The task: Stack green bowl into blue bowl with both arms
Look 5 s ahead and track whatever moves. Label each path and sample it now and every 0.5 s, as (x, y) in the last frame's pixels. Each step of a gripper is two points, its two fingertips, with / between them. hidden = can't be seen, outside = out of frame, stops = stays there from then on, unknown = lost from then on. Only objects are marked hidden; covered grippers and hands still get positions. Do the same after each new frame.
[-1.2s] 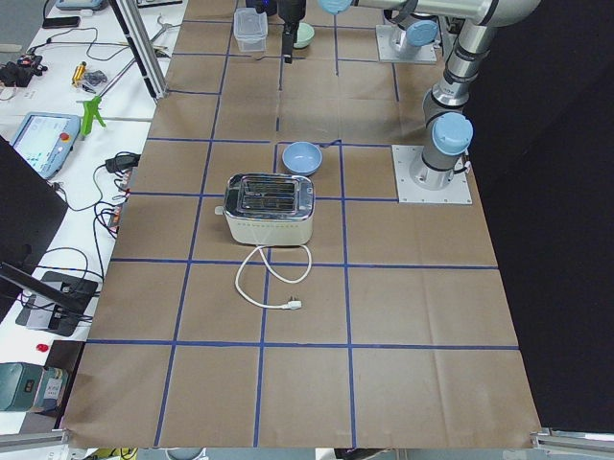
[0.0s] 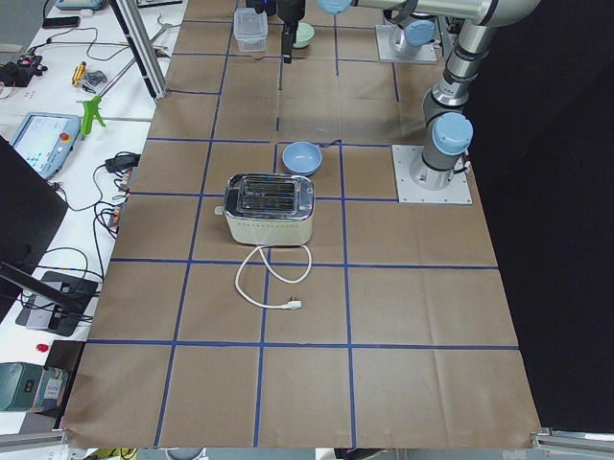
blue bowl: (302, 158) (302, 158) (302, 158) (301, 156) (296, 144) (290, 132) (285, 113) (281, 91) stops
right gripper: (288, 63)/(288, 59) (292, 94)/(292, 89) (297, 125)/(297, 119) (299, 147)/(299, 140) (295, 134)/(295, 128) (291, 120)/(291, 116) (288, 102)/(288, 98) (286, 81)/(286, 78) (284, 73)/(284, 68) (282, 71)/(282, 66) (286, 69)/(286, 63)
left gripper: outside outside outside outside outside (303, 26)/(303, 21) (303, 26)/(303, 22) (302, 26)/(302, 23) (299, 23)/(299, 20) (295, 19)/(295, 16) (289, 18)/(289, 15)

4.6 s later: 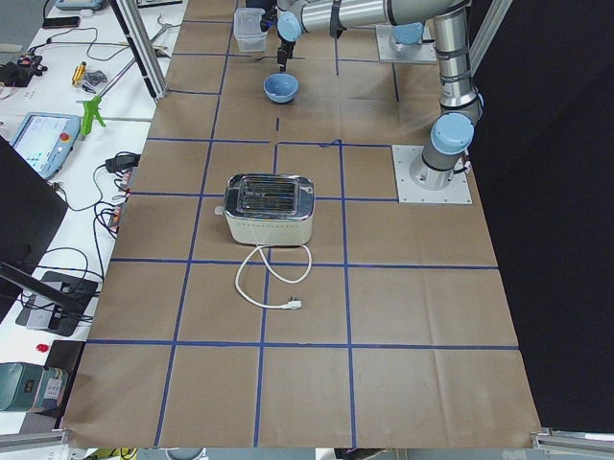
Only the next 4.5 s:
green bowl: hidden hidden (278, 28) (277, 46) (276, 65) (279, 76) (280, 79) stops
left gripper: (295, 18)/(295, 15) (289, 18)/(289, 15) (283, 18)/(283, 15) (282, 36)/(282, 33) (281, 55)/(281, 51) (282, 65)/(282, 62) (280, 58)/(280, 54) (278, 51)/(277, 47) outside outside

